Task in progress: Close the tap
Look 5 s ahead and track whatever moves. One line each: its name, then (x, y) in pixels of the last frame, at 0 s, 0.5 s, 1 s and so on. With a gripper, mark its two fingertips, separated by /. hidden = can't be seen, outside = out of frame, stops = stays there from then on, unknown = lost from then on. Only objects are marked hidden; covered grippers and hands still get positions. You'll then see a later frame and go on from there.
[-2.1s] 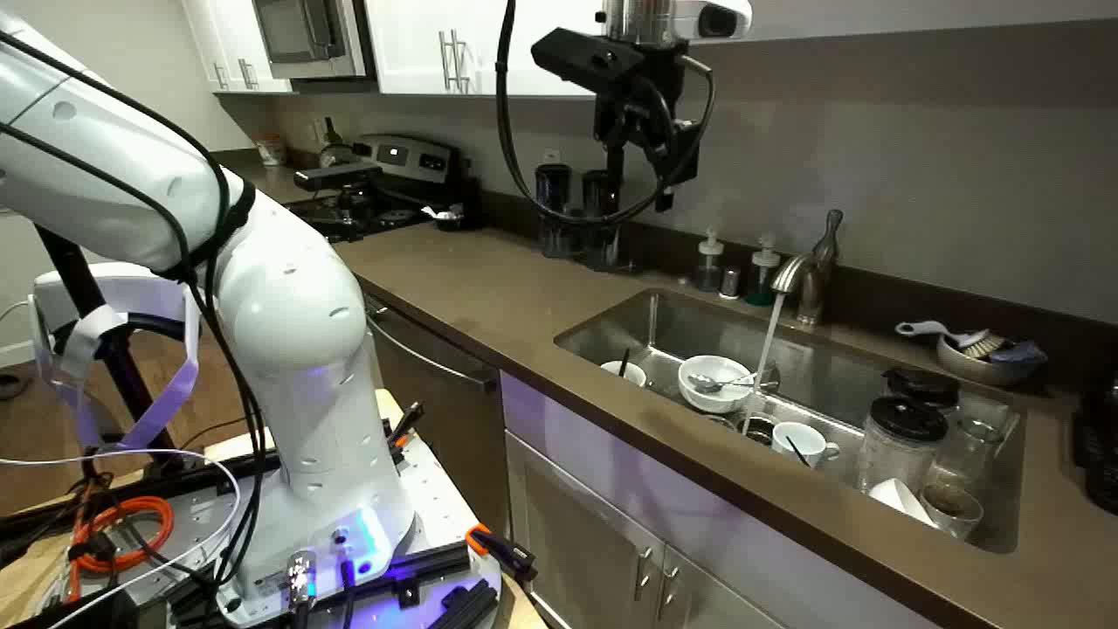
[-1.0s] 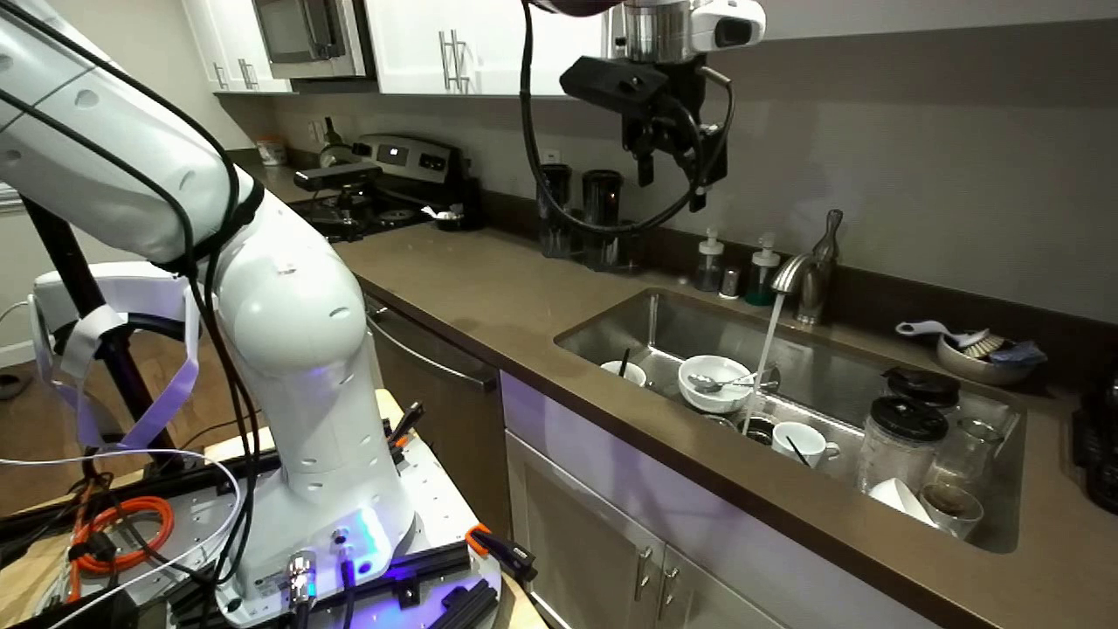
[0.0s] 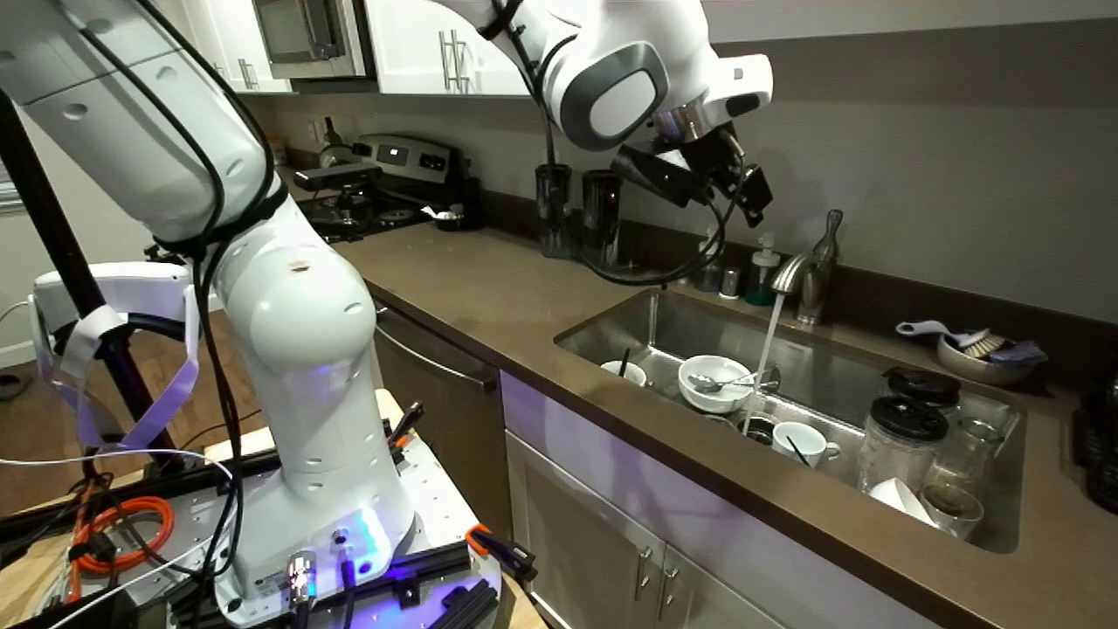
gripper: (754, 223)/(711, 202) (783, 205)/(739, 188) (790, 201)/(746, 186) (811, 200)/(767, 185) (795, 199)/(757, 183) (834, 218)/(794, 203) (850, 216)/(827, 207) (853, 195)/(846, 193) (849, 197)/(829, 189) (849, 197)/(829, 189) (842, 188)/(807, 174)

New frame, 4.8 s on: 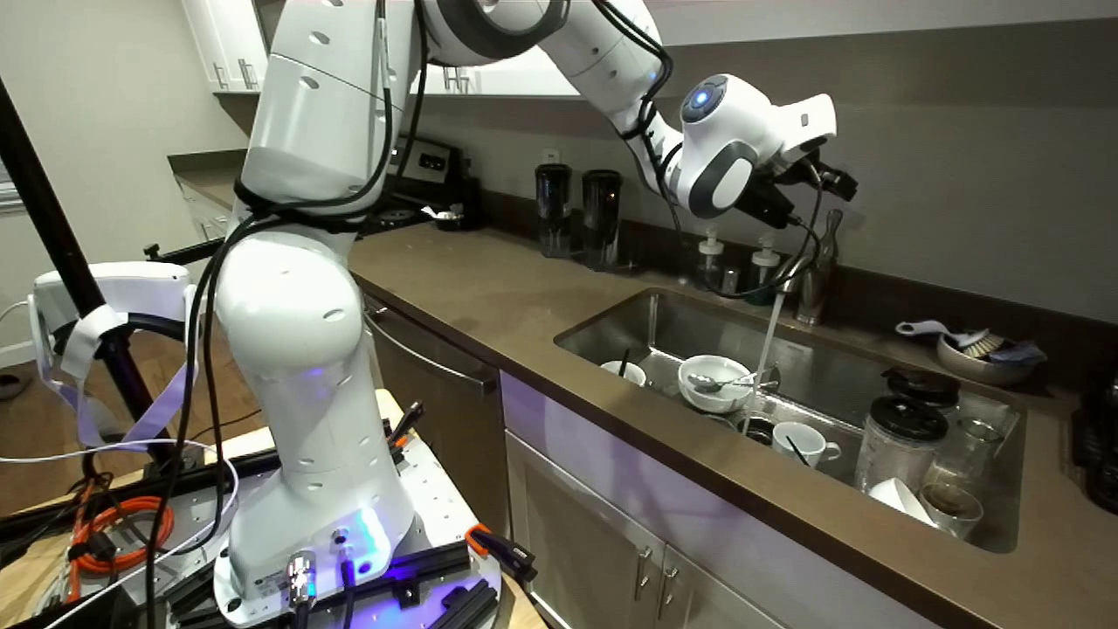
gripper: (849, 195)/(820, 184) (833, 183)/(799, 170) (835, 195)/(820, 188) (820, 205)/(820, 204) (834, 202)/(833, 201) (831, 193)/(829, 192) (834, 193)/(833, 192) (836, 197)/(835, 197) (839, 196)/(837, 196) (840, 202)/(838, 201) (841, 205)/(840, 205)

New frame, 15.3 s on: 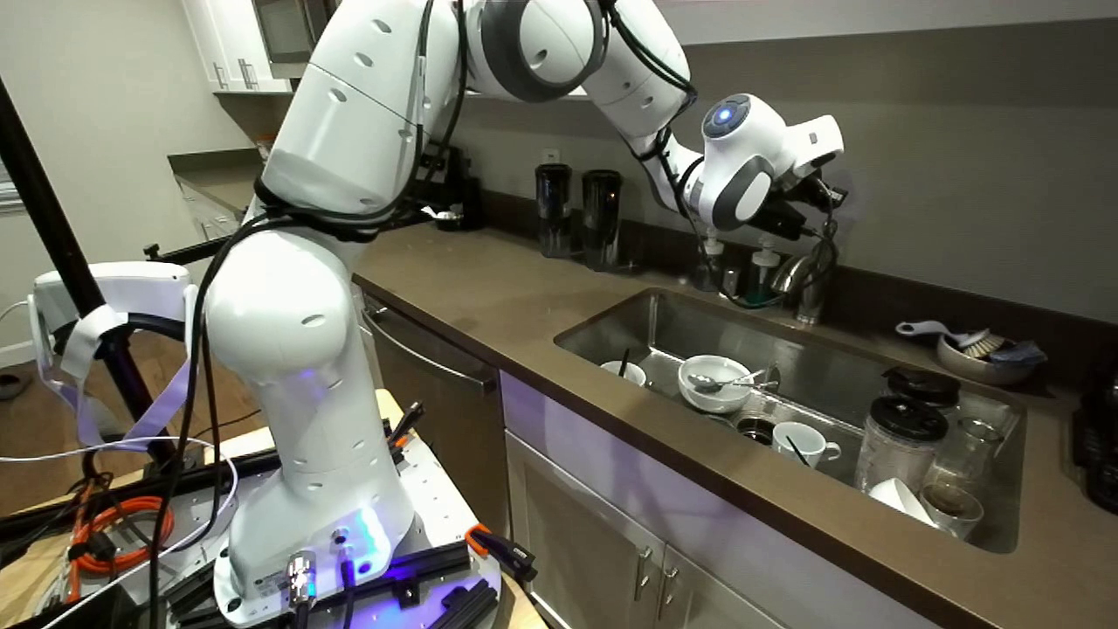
gripper: (830, 209)/(828, 208) (834, 211)/(832, 210) (838, 216)/(837, 216) (838, 217)/(836, 217) (836, 217)/(835, 217) (828, 219)/(827, 219) (827, 217)/(825, 217) (819, 220)/(818, 219) (821, 200)/(820, 200) (818, 189)/(817, 189) (804, 200)/(803, 200)

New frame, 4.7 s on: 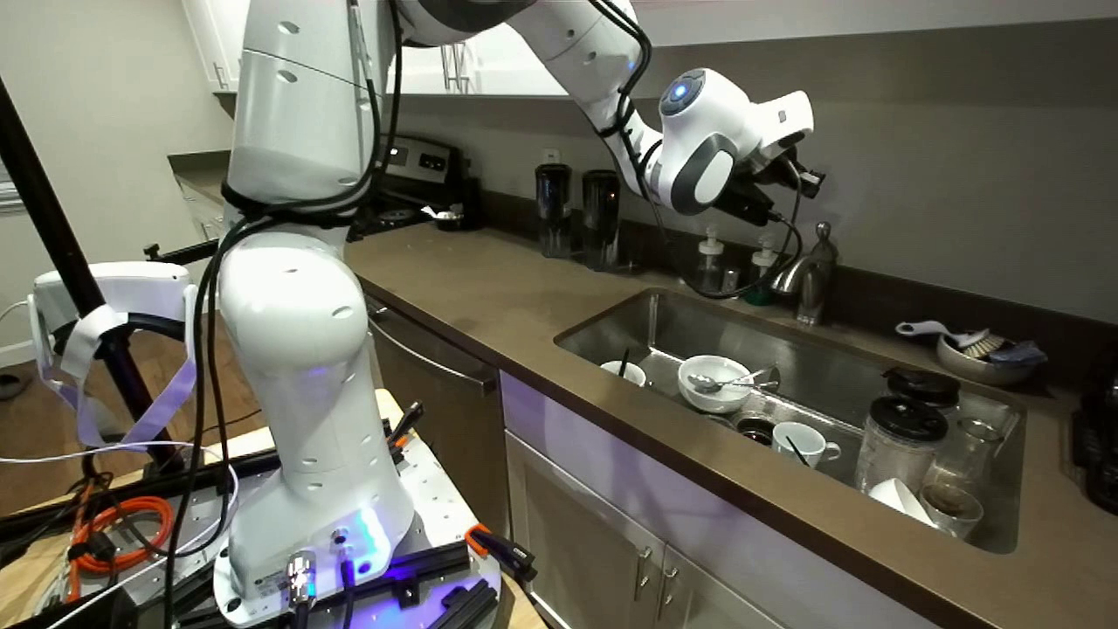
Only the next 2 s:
gripper: (813, 193)/(812, 192) (799, 203)/(797, 202) (790, 197)/(788, 197) (788, 204)/(780, 202) (790, 206)/(777, 201)

